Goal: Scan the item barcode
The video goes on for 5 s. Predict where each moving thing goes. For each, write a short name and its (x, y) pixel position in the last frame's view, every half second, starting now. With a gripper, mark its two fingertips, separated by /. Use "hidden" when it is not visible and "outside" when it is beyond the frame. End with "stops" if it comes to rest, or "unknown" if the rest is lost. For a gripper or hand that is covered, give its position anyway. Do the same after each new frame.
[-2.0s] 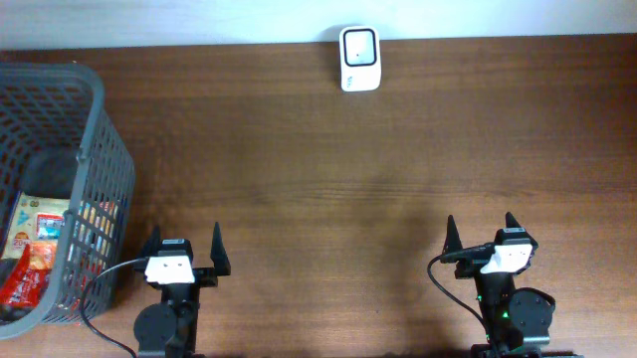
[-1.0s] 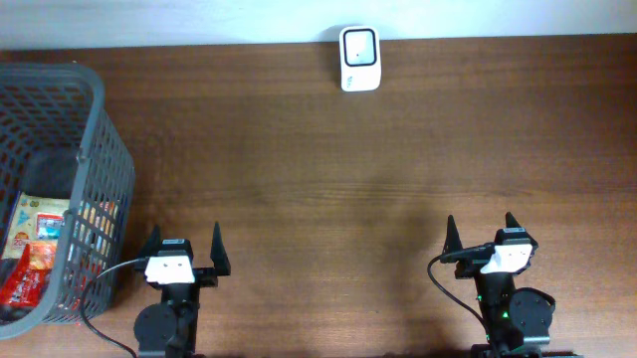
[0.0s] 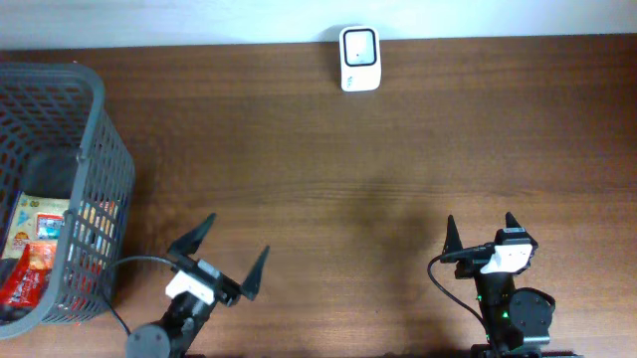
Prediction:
small orange tissue pack: (42, 255) (42, 255) (42, 255) (42, 255) (42, 247) (42, 208) (50, 122) (306, 197) (310, 208) stops
robot's left gripper: (214, 215)/(264, 244) (159, 144)/(230, 177) outside/(54, 107) outside/(20, 133) (48, 248)/(74, 210) (66, 242)/(66, 242) (50, 124)/(50, 124) (311, 187)/(311, 187) (93, 82)/(152, 52) (22, 199)/(53, 153) (54, 241)/(82, 198)

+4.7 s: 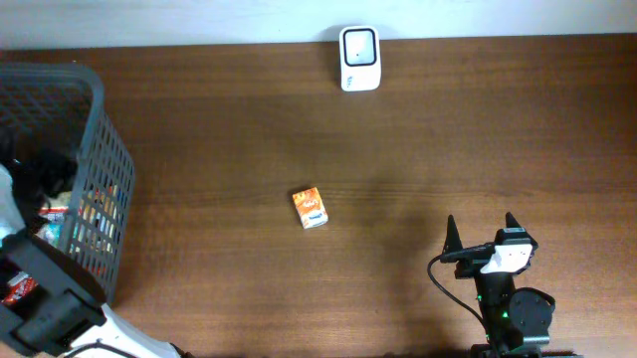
small teal tissue pack: (54, 234) (54, 234) hidden (31, 202) (192, 160) (334, 172) (356, 200) stops
yellow snack bag with blue edges: (50, 225) (50, 225) (50, 225) (50, 225) (50, 225) (50, 225) (50, 225) (50, 225) (50, 225) (50, 225) (44, 198)
robot's left gripper: (49, 220)/(76, 178) (59, 244)/(87, 200) (57, 251)/(80, 211) (67, 232)/(67, 232) (144, 104)/(144, 104) (346, 181)/(346, 181) (215, 103)/(270, 90) outside (31, 210)/(62, 169) (65, 207)/(83, 187) (65, 192)/(65, 192)

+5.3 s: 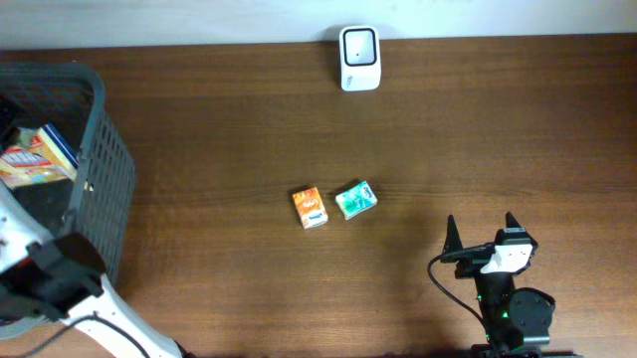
yellow snack bag with blue edges: (35, 157) (242, 129) (334, 182) stops
red Hacks candy bag: (28, 275) (28, 275) (28, 275) (28, 275) (28, 275) (86, 253) (233, 197) (362, 156) (410, 173) stops
robot's left gripper: (17, 140)/(17, 140) (243, 84)/(243, 84) (303, 127)/(353, 129) outside/(10, 124) (51, 271)/(73, 227) (64, 269)/(64, 269) (62, 115)/(62, 115) (378, 155)/(378, 155) (310, 125)/(364, 134) (200, 155)/(259, 150) (168, 161)/(226, 145)
robot's right gripper: (452, 217)/(505, 214) (452, 217)/(505, 214) (452, 217)/(505, 214) (452, 217)/(505, 214) (452, 217)/(505, 214) (452, 217)/(505, 214) (452, 217)/(505, 214) (452, 217)/(505, 214) (452, 217)/(505, 214) (452, 217)/(505, 214) (404, 267)/(448, 220)

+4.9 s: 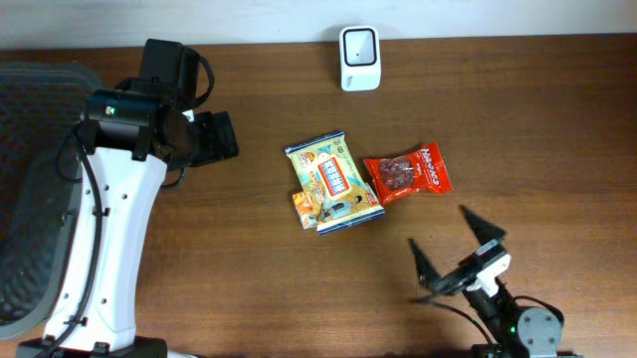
small orange tissue pack: (310, 208) (310, 208) (310, 208) (310, 208) (307, 208) (304, 209) (304, 209) (304, 209) (304, 209) (298, 208) (293, 210)
small teal tissue pack: hidden hidden hidden hidden hidden (357, 202) (357, 202) (357, 202) (357, 202) (334, 210) (320, 216)
yellow snack bag with blue edges: (334, 182) (334, 182) (334, 182) (334, 182) (378, 171) (421, 159) (444, 145) (442, 145) (428, 177) (379, 195) (334, 188)
red Hacks candy bag: (408, 173) (408, 173) (408, 173) (408, 173) (409, 175) (410, 177) (410, 177) (409, 179) (403, 177) (371, 176) (353, 176)
robot's left gripper: (168, 160)/(225, 144) (168, 161)/(226, 145) (169, 160)/(226, 144) (177, 160)/(233, 144) (177, 160)/(233, 144) (178, 157)/(234, 140) (198, 168)/(251, 154) stops
robot's right gripper: (412, 240)/(457, 209) (430, 201)/(479, 177) (377, 176)/(422, 179) (345, 194)/(377, 194) (351, 192)/(351, 192) (455, 124)/(455, 124) (444, 123)/(488, 140) (452, 145)/(453, 146) (458, 148)/(458, 148) (380, 191)/(382, 191) (336, 178)/(355, 174)

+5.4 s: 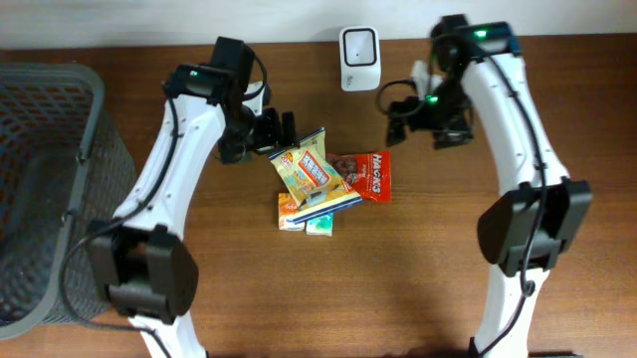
small orange tissue pack: (292, 212) (291, 214) (291, 214) (291, 214) (315, 227) (343, 238) (350, 240) (350, 240) (349, 240) (348, 241) (342, 247)
small teal tissue pack: (320, 216) (320, 216) (320, 216) (320, 216) (339, 221) (362, 222) (368, 222) (368, 222) (368, 222) (364, 222) (333, 221)
yellow snack bag with blue edges: (314, 176) (311, 172) (297, 164) (252, 118) (285, 173) (303, 203) (303, 205) (302, 206) (350, 190) (402, 171) (358, 172)
red Hacks candy bag: (353, 176) (354, 178) (361, 183) (362, 185) (362, 185) (370, 185) (372, 185) (372, 185) (371, 185) (365, 183) (336, 179)
robot's left gripper: (251, 157)/(297, 146) (269, 170)/(304, 157) (293, 157)/(293, 157) (240, 115)/(240, 115) (247, 144)/(247, 144) (298, 150)/(321, 153) (251, 167)/(299, 163) (212, 172)/(256, 159) (203, 173)/(248, 160) (202, 174)/(247, 161) (243, 171)/(252, 168)
robot's right gripper: (390, 145)/(434, 147) (419, 135)/(463, 144) (419, 135)/(462, 144) (419, 135)/(462, 144) (419, 135)/(462, 144) (419, 135)/(463, 144) (378, 119)/(417, 129) (315, 193)/(348, 194) (327, 207)/(327, 207) (421, 181)/(421, 181) (349, 178)/(354, 176)

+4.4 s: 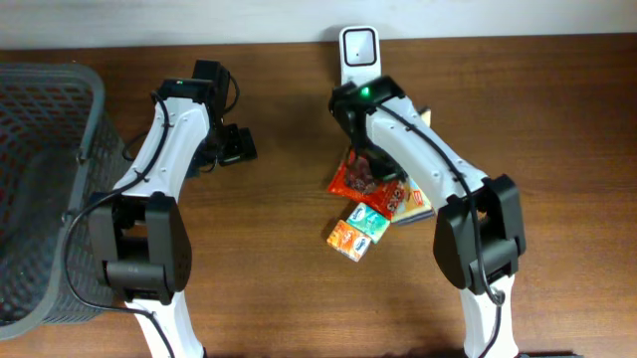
small orange tissue pack: (348, 241) (343, 246) (338, 252) stops
small teal tissue pack: (368, 222) (337, 221) (306, 221) (301, 221) (297, 221) stops
yellow snack bag with blue edges: (408, 171) (364, 172) (319, 172) (320, 174) (326, 177) (331, 179) (337, 181) (335, 178) (316, 163) (330, 165) (347, 163)
red Hacks candy bag: (369, 184) (340, 179) (311, 174) (308, 176) (305, 179) (302, 181) (302, 182) (299, 182) (289, 183) (283, 187) (276, 194)
robot's left gripper: (202, 174)/(247, 161) (230, 171)/(243, 167) (252, 177)/(262, 175) (228, 177)/(272, 169) (274, 195)/(311, 190) (291, 193)/(297, 193) (305, 139)/(339, 136) (327, 150)/(327, 150) (297, 143)/(297, 143) (286, 163)/(291, 160) (321, 135)/(321, 135)
robot's right gripper: (419, 173)/(419, 173) (360, 182)/(365, 181) (324, 126)/(340, 128) (324, 189)/(324, 189) (356, 135)/(398, 143) (370, 137)/(411, 147) (352, 175)/(399, 180) (353, 228)/(394, 238) (325, 192)/(350, 212) (375, 176)/(379, 180) (381, 153)/(381, 153)

